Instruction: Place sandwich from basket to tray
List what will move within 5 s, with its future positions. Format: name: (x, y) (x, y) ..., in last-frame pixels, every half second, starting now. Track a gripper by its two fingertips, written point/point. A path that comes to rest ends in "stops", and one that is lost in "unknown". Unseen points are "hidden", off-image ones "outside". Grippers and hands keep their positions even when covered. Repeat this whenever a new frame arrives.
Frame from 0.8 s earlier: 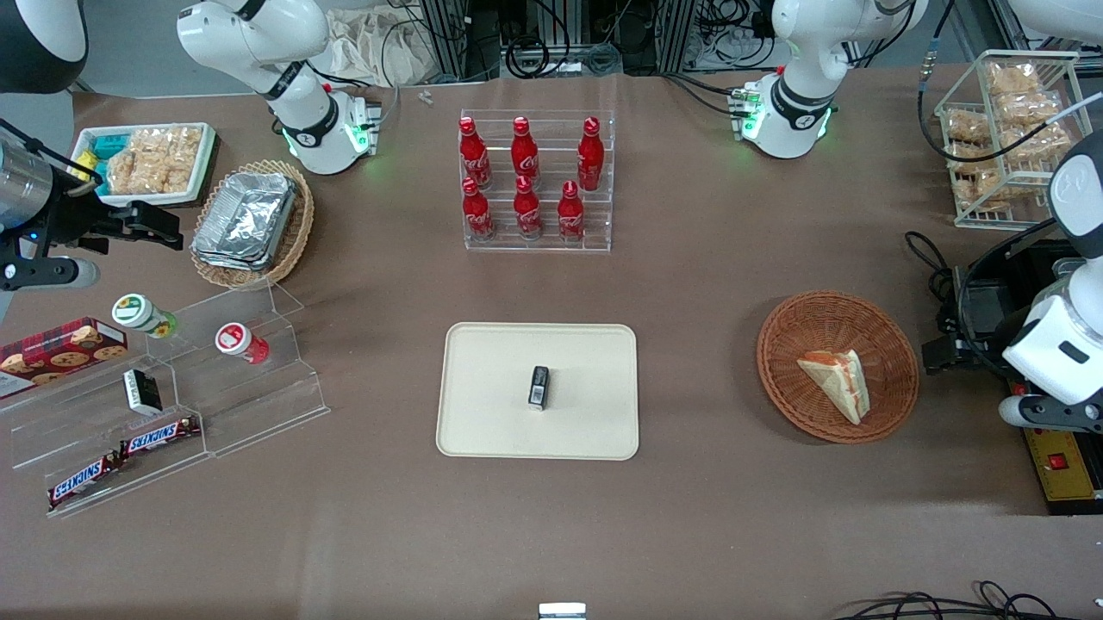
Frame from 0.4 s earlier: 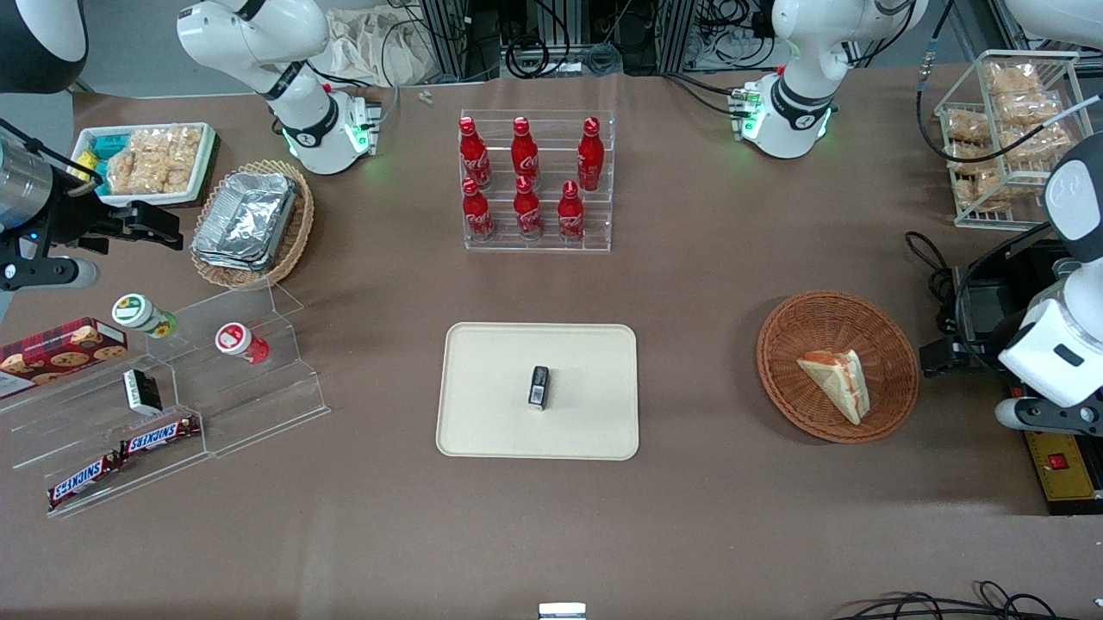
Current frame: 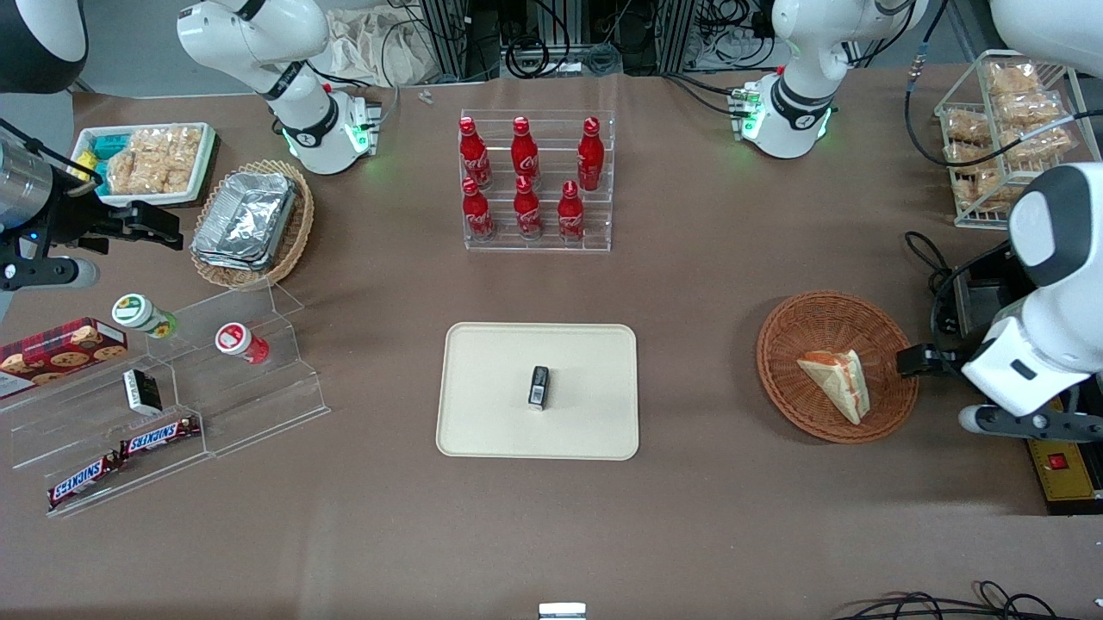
wrapped triangular sandwich: (838, 381) (838, 381) (838, 381) (838, 381) (847, 374) (859, 365) (861, 358) (830, 355) (749, 364) (671, 387) (636, 395)
gripper: (903, 383)/(971, 387) (862, 367)/(922, 368) (825, 375)/(873, 363) (830, 383)/(875, 366) (840, 387)/(868, 369) (849, 378)/(862, 370) (883, 359)/(892, 355) (843, 352)/(853, 350) (755, 359)/(765, 359) (668, 382)/(678, 382) (632, 396)/(641, 396)

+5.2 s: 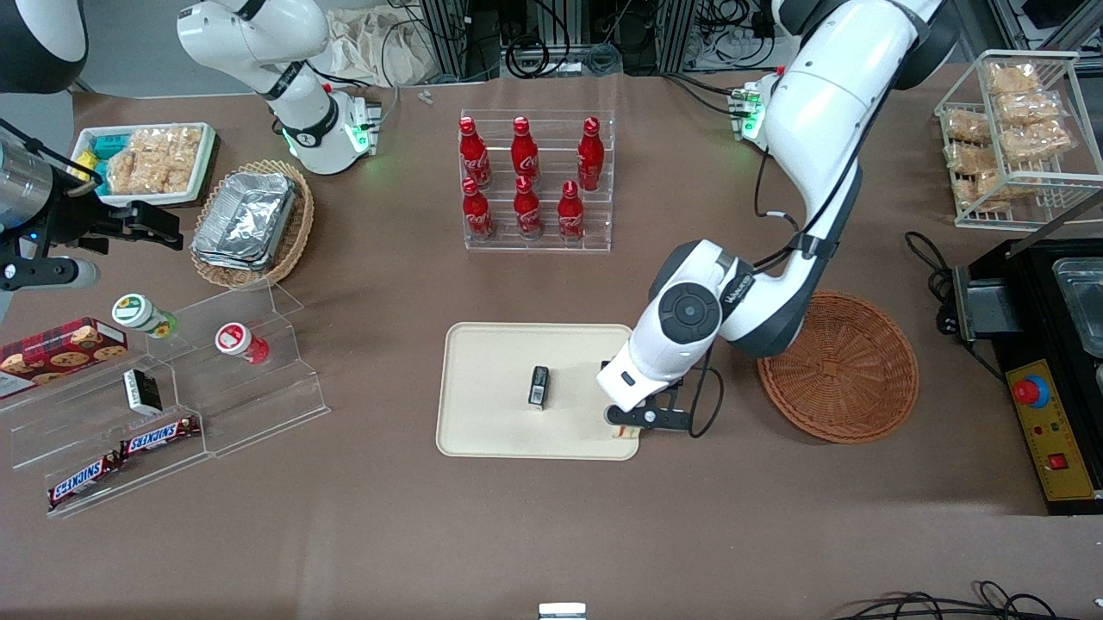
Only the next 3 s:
gripper: (627, 393)/(635, 394) (622, 388)/(630, 389) (611, 386)/(637, 388) (597, 391)/(645, 393) (678, 380)/(734, 380) (823, 355)/(888, 362) (938, 349)/(1010, 347)

